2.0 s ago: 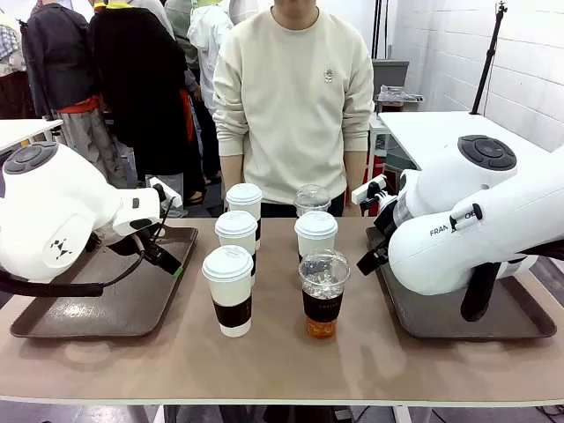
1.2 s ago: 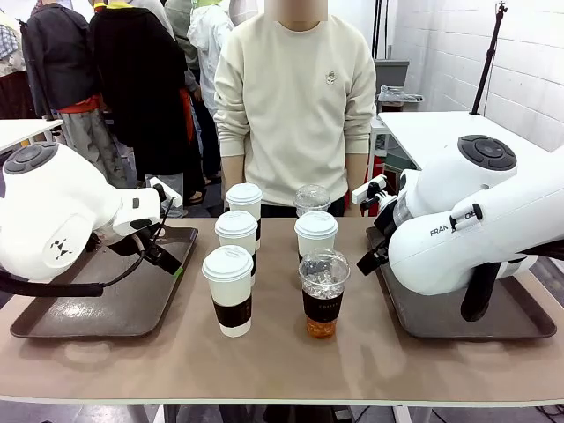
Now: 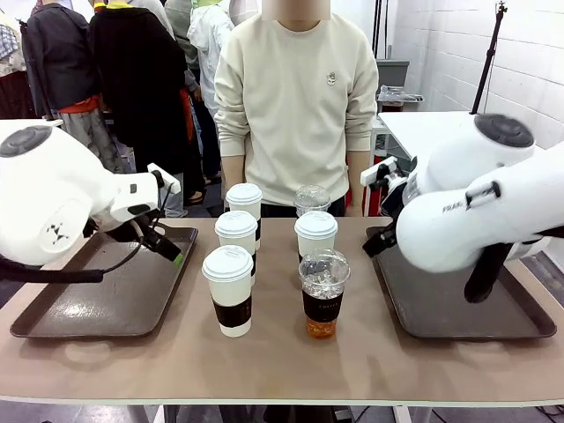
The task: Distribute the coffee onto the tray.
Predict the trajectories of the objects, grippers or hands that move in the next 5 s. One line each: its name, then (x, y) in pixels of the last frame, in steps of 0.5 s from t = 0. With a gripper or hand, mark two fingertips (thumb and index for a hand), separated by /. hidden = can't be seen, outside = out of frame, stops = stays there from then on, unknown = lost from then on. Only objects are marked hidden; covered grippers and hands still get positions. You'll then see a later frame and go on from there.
white paper coffee cup: (316, 249) (316, 249) (316, 249) (316, 249) (316, 249) (316, 249) (316, 249) (316, 249) (314, 245) (303, 219) (267, 184)
left gripper: (181, 260)/(161, 256) (168, 214)/(148, 217) (150, 195)/(130, 211) (152, 199)/(135, 219) (144, 199)/(128, 221) (136, 196)/(124, 220) (132, 189)/(125, 214) stops
right gripper: (366, 252)/(386, 247) (373, 205)/(397, 205) (383, 180)/(405, 194) (387, 188)/(400, 206) (397, 184)/(407, 207) (406, 181)/(413, 208) (409, 180)/(413, 209) (409, 180)/(413, 209) (409, 180)/(413, 209) (409, 184)/(412, 210) (409, 206)/(406, 215)
hand on the left: outside outside outside outside outside outside outside outside outside (243, 172)/(235, 187) (228, 139)/(219, 159)
hand on the right: (345, 220)/(351, 232) (345, 220)/(351, 232) (345, 220)/(351, 232) (345, 220)/(351, 232) (345, 211)/(354, 220) (342, 203)/(353, 210) (332, 189)/(341, 199) (318, 173)/(341, 187) (297, 211)/(325, 230) (290, 178)/(311, 195) (258, 135)/(273, 155)

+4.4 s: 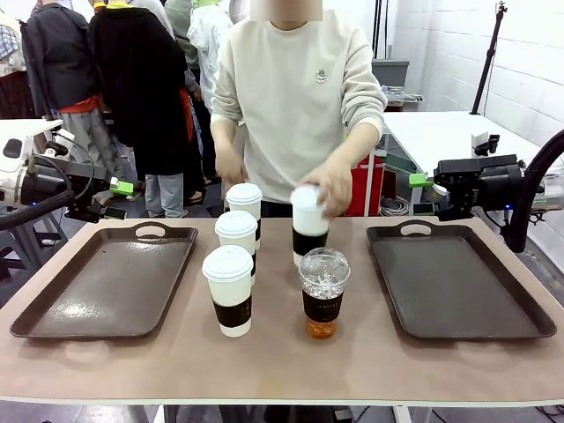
white paper coffee cup: (310, 226) (274, 191) (238, 155) (207, 146) (186, 175) (165, 204) (152, 221) stops
right gripper: (409, 180)/(413, 209) (409, 202)/(407, 214) (409, 224)/(401, 219) (405, 243)/(393, 226) (394, 258)/(381, 234) (383, 274)/(369, 243) (376, 283)/(360, 249) (364, 294)/(351, 261) (352, 309)/(341, 276) (344, 309)/(335, 274) (332, 313)/(325, 278)
hand on the left: (246, 179)/(238, 192) (231, 146)/(222, 164) (217, 113)/(207, 137) (203, 102)/(193, 127) (191, 125)/(181, 145) (178, 147)/(168, 162) (210, 171)/(193, 180) outside outside (248, 182)/(239, 196) (234, 141)/(223, 152)
hand on the right: (296, 187)/(319, 204) (264, 144)/(281, 163) (232, 101)/(242, 122) (234, 94)/(241, 115) (287, 140)/(294, 157) (340, 187)/(347, 199) (369, 215)/(375, 225) (363, 216)/(369, 226) (351, 218)/(356, 228) (345, 218)/(351, 229) (343, 218)/(348, 228)

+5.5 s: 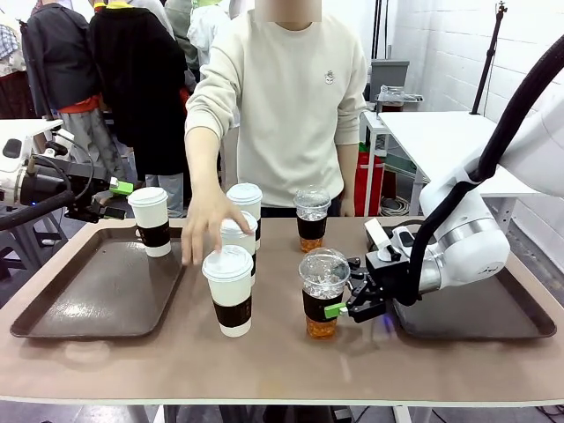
white paper coffee cup: (230, 290) (231, 276) (209, 169) (170, 118) (123, 157) (106, 204) (108, 222) stops
clear iced coffee cup: (323, 293) (322, 292) (329, 284) (361, 268) (424, 250) (456, 238) (458, 233) (449, 226) (439, 216) (431, 223) (430, 225)
right gripper: (325, 313)/(318, 278) (319, 308)/(316, 284) (326, 300)/(322, 276) (357, 285)/(352, 262) (416, 265)/(411, 243) (446, 250)/(444, 230) (447, 243)/(447, 223) (440, 237)/(439, 217) (431, 226)/(429, 209) (424, 232)/(422, 215) (423, 234)/(422, 217)
hand on the left: (249, 233)/(218, 253) (250, 235)/(226, 261) (212, 123)/(198, 135) (177, 78)/(150, 88) (138, 131)/(101, 136) (121, 180)/(89, 184) (131, 166)/(109, 173) (145, 124)/(131, 133) outside outside outside
hand on the right: (341, 216)/(345, 226) (340, 215)/(345, 225) (342, 217)/(347, 227) (344, 219)/(349, 229) (346, 219)/(351, 229) (346, 219)/(352, 229) (348, 219)/(353, 229) (353, 218)/(359, 229) (358, 218)/(364, 228) (357, 218)/(362, 228) (347, 217)/(352, 228)

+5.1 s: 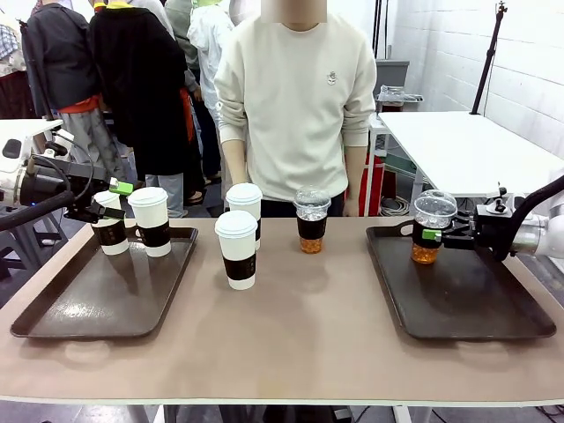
white paper coffee cup: (238, 249) (238, 249) (238, 249) (238, 249) (225, 220) (212, 191) (190, 170) (131, 181) (72, 192) (75, 234) (83, 249)
right gripper: (423, 234)/(422, 217) (428, 233)/(427, 213) (437, 236)/(435, 217) (454, 241)/(456, 227) (448, 229)/(452, 215) (443, 217)/(447, 203) (435, 205)/(440, 192) (415, 197)/(421, 184) (395, 189)/(401, 175) (391, 187)/(397, 174) (380, 177)/(383, 162)
hand on the left: outside (240, 199)/(230, 211) (227, 154)/(220, 172) (259, 197)/(230, 209) (241, 171)/(217, 184) (224, 146)/(205, 159) (198, 129)/(182, 141) (140, 144)/(116, 152) (82, 159)/(50, 162) (83, 199)/(48, 210) (94, 207)/(59, 224)

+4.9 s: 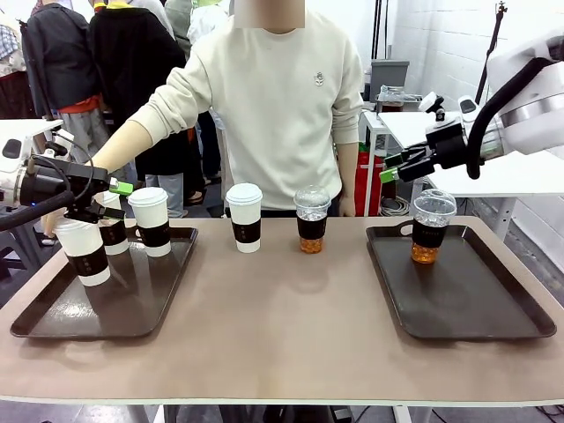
white paper coffee cup: (246, 218) (246, 218) (246, 218) (246, 218) (246, 218) (246, 218) (246, 218) (214, 219) (183, 219) (152, 220) (152, 231)
right gripper: (381, 177)/(385, 162) (376, 177)/(375, 161) (365, 172)/(362, 156) (362, 174)/(360, 159) (360, 177)/(358, 161) (358, 180)/(355, 164) (357, 186)/(353, 171) (352, 192)/(347, 177) (346, 198)/(340, 183) (341, 204)/(333, 189) (336, 208)/(329, 193)
hand on the left: (88, 214)/(49, 234) (120, 179)/(95, 188) (223, 144)/(217, 159) (236, 154)/(228, 165) (249, 164)/(240, 172) (263, 174)/(251, 178) (263, 190)/(247, 204) (233, 192)/(210, 203) (203, 194)/(173, 203) (173, 196)/(137, 203) (171, 208)/(137, 215)
hand on the right: (339, 215)/(345, 224) (345, 215)/(351, 224) (360, 216)/(366, 226) (354, 216)/(360, 226) (349, 216)/(355, 226) (344, 217)/(350, 226) stops

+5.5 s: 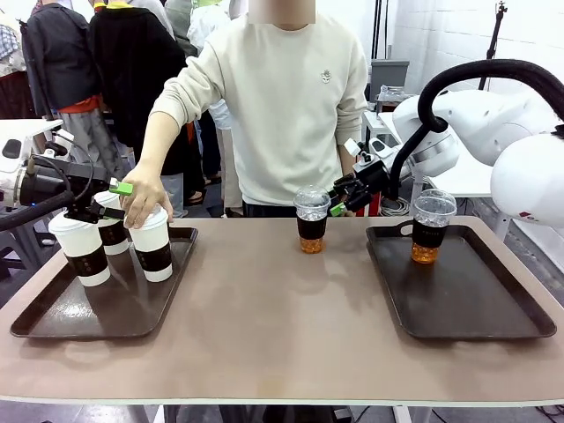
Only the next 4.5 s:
clear iced coffee cup: (312, 219) (312, 219) (312, 219) (312, 219) (312, 219) (311, 219) (310, 220) (314, 203) (325, 173) (351, 168)
right gripper: (331, 212)/(324, 197) (328, 217)/(320, 201) (325, 223)/(316, 205) (322, 227)/(313, 209) (318, 230)/(309, 213) (316, 230)/(307, 214) (313, 231)/(306, 215) (315, 214)/(308, 199) (326, 184)/(318, 169) (352, 180)/(343, 163)
hand on the left: (170, 219)/(137, 226) (250, 163)/(237, 172) (278, 176)/(271, 185) (274, 212)/(264, 219) (269, 213)/(260, 221) (258, 214)/(250, 222) (248, 215)/(241, 224) outside outside outside
hand on the right: (344, 216)/(349, 226) (349, 216)/(355, 226) (357, 216)/(362, 226) (362, 216)/(367, 226) (360, 216)/(366, 226) outside outside outside outside outside

